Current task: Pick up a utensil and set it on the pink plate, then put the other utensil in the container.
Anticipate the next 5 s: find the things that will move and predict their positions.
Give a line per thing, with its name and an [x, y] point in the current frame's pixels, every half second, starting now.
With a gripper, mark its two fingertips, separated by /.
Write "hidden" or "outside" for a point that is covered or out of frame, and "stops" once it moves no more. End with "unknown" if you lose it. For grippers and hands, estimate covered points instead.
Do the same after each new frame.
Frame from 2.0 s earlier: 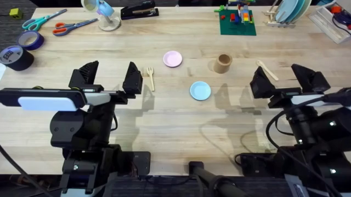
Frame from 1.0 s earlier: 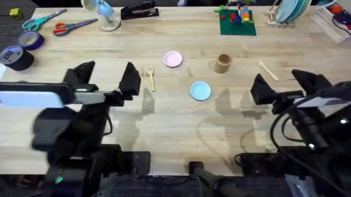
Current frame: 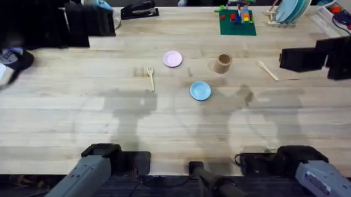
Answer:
wooden fork: [151, 78] [151, 78] [151, 78] [151, 78] [151, 78] [151, 78] [151, 78] [151, 78] [148, 79] [146, 70] [161, 50]
robot's left gripper: [53, 24]/[102, 25] [65, 28]/[109, 29] [72, 30]/[114, 29] [114, 45]/[147, 44] [132, 68]/[158, 67] [133, 76]/[158, 72] [136, 80]/[159, 77] [136, 79]/[159, 75] [147, 77]/[148, 77] [147, 68]/[147, 68] [159, 44]/[159, 44]
robot's right gripper: [284, 55]/[324, 50] [280, 51]/[317, 47] stops

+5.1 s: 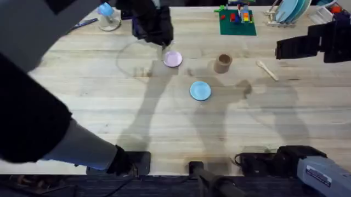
wooden fork: [164, 47] [173, 51] [173, 55] stops
robot's left gripper: [164, 43]/[164, 43] [173, 48]/[173, 48] [174, 56]/[174, 56] [170, 55]/[176, 55] [162, 55]/[179, 55] [145, 41]/[174, 42] [124, 38]/[160, 41] [110, 57]/[148, 62] [113, 62]/[149, 67] stops
robot's right gripper: [280, 50]/[317, 46] [280, 50]/[317, 46] [280, 51]/[317, 46] [280, 51]/[317, 46] [280, 51]/[317, 46] [280, 51]/[317, 46] [280, 51]/[317, 46] [280, 51]/[317, 46] [280, 54]/[317, 45] [285, 66]/[313, 53] [275, 67]/[296, 56]

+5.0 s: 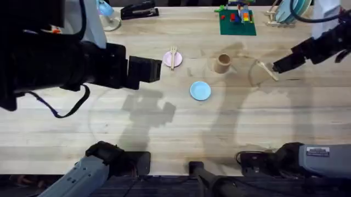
wooden spoon: [267, 70] [267, 70] [267, 70] [267, 70] [267, 68] [282, 54] [290, 40] [273, 31] [252, 26] [247, 28] [241, 30]
robot's right gripper: [275, 67]/[296, 56] [265, 70]/[282, 60] [257, 70]/[272, 59] [258, 71]/[271, 61] [265, 65]/[265, 65] [270, 61]/[270, 61] [294, 33]/[294, 33] [271, 24]/[271, 24] [253, 20]/[253, 20] [255, 20]/[255, 20] [241, 26]/[241, 26]

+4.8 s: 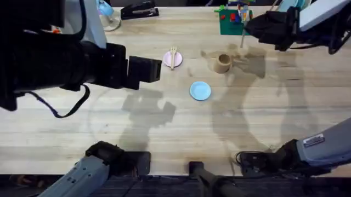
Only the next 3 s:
wooden spoon: [245, 30] [236, 31] [230, 40] [224, 50] [222, 54] [219, 57] [219, 57]
robot's right gripper: [247, 25]/[247, 25] [238, 28]/[238, 28] [233, 36]/[233, 36] [226, 45]/[226, 45] [223, 49]/[223, 49] [223, 52]/[223, 47] [223, 55]/[223, 45]

